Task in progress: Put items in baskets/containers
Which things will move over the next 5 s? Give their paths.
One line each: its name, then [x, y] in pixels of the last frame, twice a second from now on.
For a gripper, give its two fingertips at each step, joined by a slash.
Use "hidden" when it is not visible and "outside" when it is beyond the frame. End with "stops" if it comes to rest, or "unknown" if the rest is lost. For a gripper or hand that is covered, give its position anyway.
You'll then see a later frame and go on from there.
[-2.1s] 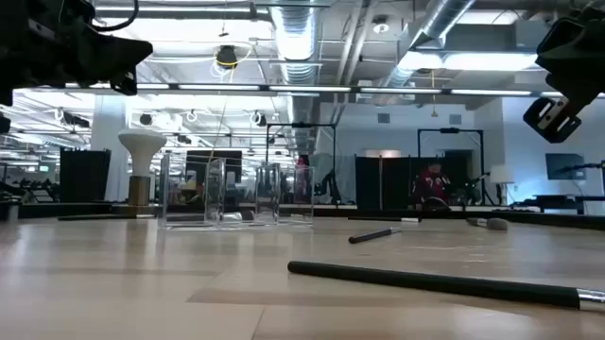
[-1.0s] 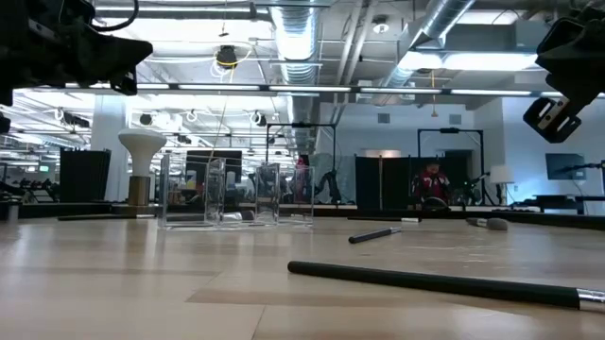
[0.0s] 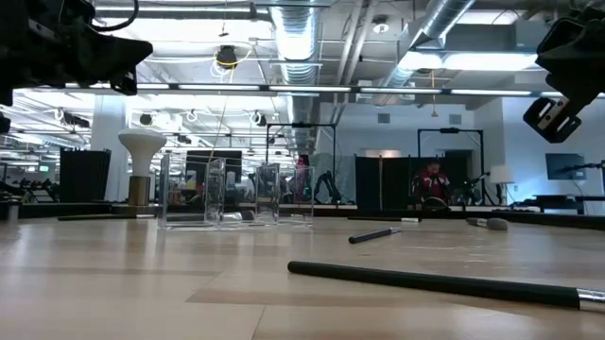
robot's left gripper: [151, 50]/[150, 50] [151, 50]/[150, 50] [151, 50]/[150, 50] [151, 50]/[150, 50] [151, 50]/[150, 50] [150, 49]/[150, 49] [149, 30]/[148, 30] outside [179, 37]/[179, 36] [226, 92]/[226, 90] [218, 111]/[221, 107]
robot's right gripper: [544, 62]/[544, 62] [544, 62]/[544, 62] [544, 62]/[544, 62] [544, 62]/[544, 62] [544, 60]/[544, 60] [565, 43]/[565, 43] [531, 58]/[531, 58] [496, 15]/[496, 15] outside [464, 67]/[464, 69] [437, 96]/[439, 104]

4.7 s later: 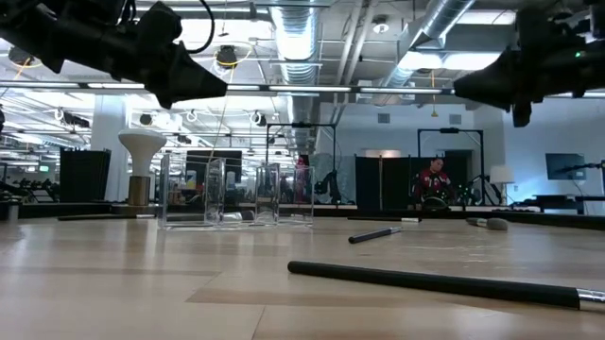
robot's left gripper: [225, 92]/[226, 88] [212, 124]/[215, 119] [195, 138]/[200, 135] [188, 146]/[194, 145] [186, 146]/[192, 146] [184, 149]/[190, 148] [166, 159]/[174, 160] [134, 181]/[142, 183] [127, 210]/[134, 212] [125, 216]/[132, 219] [129, 220]/[130, 220]
robot's right gripper: [452, 86]/[453, 91] [424, 104]/[427, 111] [398, 149]/[403, 152] [423, 189]/[432, 191] [430, 194]/[440, 196] [442, 202]/[452, 204] [435, 197]/[444, 198] [406, 180]/[414, 183] [402, 177]/[409, 180] stops

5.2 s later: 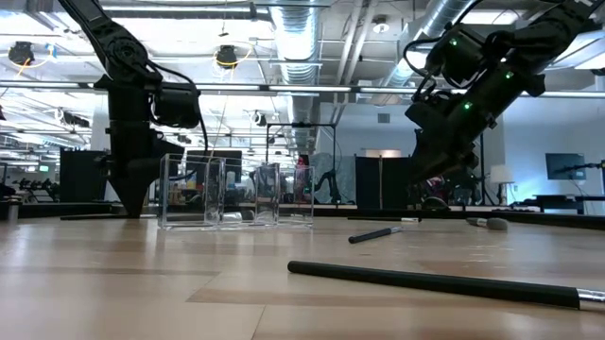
thin black makeup brush: [112, 217] [141, 179] [188, 75] [205, 73] [207, 106] [204, 142] [200, 172] stops
robot's left gripper: [129, 220]/[130, 220] [160, 168]/[160, 168] [199, 56]/[199, 56] [208, 53]/[208, 53] [213, 83]/[213, 83] [214, 125]/[214, 125] [212, 144]/[213, 143] [212, 139]/[215, 132] [206, 64]/[200, 54] [116, 59]/[86, 43] outside

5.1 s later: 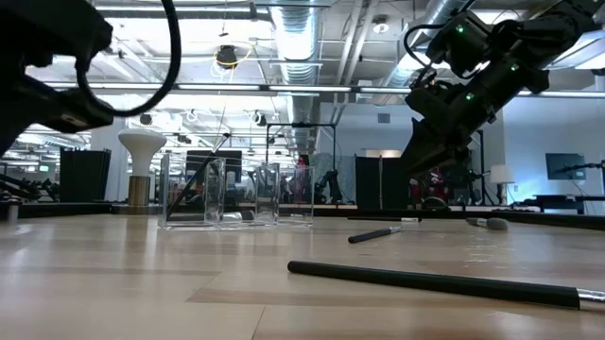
black brush with tapered silver ferrule: hidden hidden hidden [216, 34] [247, 41] [259, 91] [250, 122] [242, 109] [229, 97] [207, 135] [192, 174]
robot's left gripper: outside outside outside [167, 92]/[165, 90] [267, 20]/[268, 18] [259, 97]/[260, 96] [254, 118]/[255, 117] [253, 104]/[254, 103] [224, 103]/[225, 102] [212, 133]/[213, 132] [194, 160]/[198, 157]

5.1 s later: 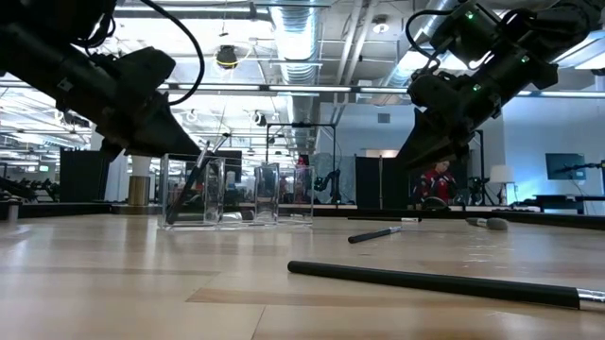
robot's left gripper: [194, 160]/[198, 156] [196, 157]/[201, 152] [202, 101]/[205, 94] [191, 151]/[196, 147] [200, 187]/[204, 180] [219, 192]/[221, 188] [219, 199]/[221, 195] [220, 201]/[222, 198] [222, 202]/[224, 198] [205, 182]/[208, 179] [198, 203]/[196, 199]
robot's right gripper: [394, 165]/[398, 170] [394, 165]/[398, 170] [394, 165]/[398, 170] [394, 165]/[398, 170] [375, 144]/[379, 148] [361, 115]/[365, 117] [354, 100]/[358, 101] [352, 87]/[356, 86] [353, 90]/[357, 90] [354, 95]/[358, 95] [355, 96]/[359, 96]

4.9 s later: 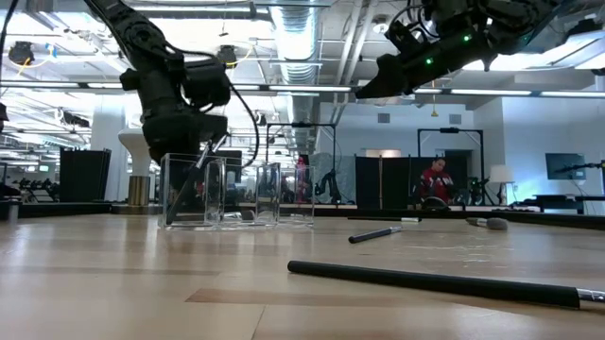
fluffy makeup brush: [211, 217] [217, 216] [216, 216] [219, 204] [231, 134] [270, 44] [290, 33] [294, 31] [296, 36] [298, 60] [299, 84]
robot's left gripper: [193, 204]/[192, 200] [194, 218]/[193, 217] [193, 218]/[192, 219] [185, 216]/[185, 216] [209, 132]/[209, 131] [264, 61]/[264, 59] [284, 49]/[284, 47] [284, 49]/[284, 46] [284, 51]/[284, 48] [273, 61]/[275, 56] [262, 56]/[264, 51]
robot's right gripper: [355, 96]/[359, 96] [356, 99]/[360, 98] [356, 98]/[360, 98] [356, 98]/[360, 98] [354, 94]/[358, 94] [317, 40]/[317, 48] [299, 7]/[298, 28] [300, 2]/[299, 11] [301, 3]/[301, 4] [298, 34]/[298, 35] [289, 64]/[289, 66]

